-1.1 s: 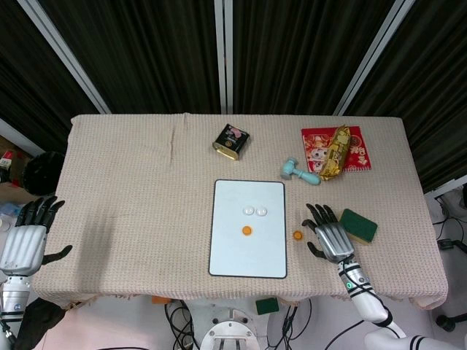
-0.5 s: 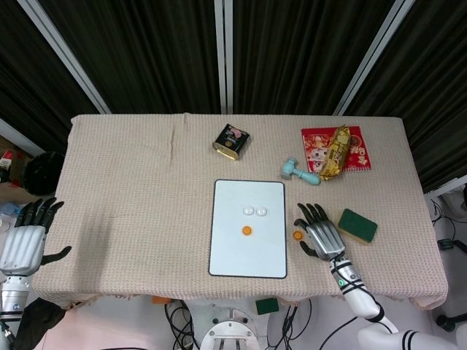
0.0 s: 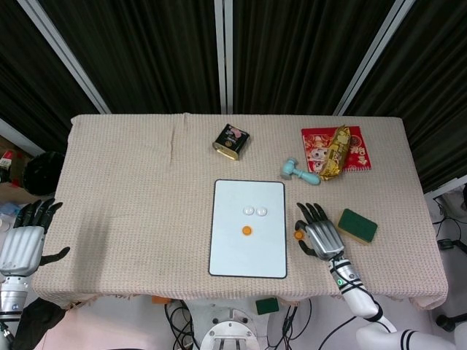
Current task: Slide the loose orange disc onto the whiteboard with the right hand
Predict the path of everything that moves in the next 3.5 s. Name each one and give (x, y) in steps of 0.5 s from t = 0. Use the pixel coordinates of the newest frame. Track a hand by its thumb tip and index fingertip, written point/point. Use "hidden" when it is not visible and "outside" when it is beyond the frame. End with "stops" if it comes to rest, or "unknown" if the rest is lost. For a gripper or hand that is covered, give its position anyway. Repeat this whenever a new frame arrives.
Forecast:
orange disc: (298, 235) (284, 229) (265, 229) (260, 231) (257, 231) stops
left robot hand: (69, 248)/(62, 203) (66, 248)/(58, 203) (64, 247)/(56, 202) (62, 247)/(53, 202) stops
right robot hand: (300, 241)/(296, 229) (286, 235)/(281, 224) (266, 235)/(261, 224) (262, 237)/(257, 226) (260, 236)/(254, 226) (259, 236)/(253, 226) (259, 236)/(251, 221) (263, 238)/(245, 206)

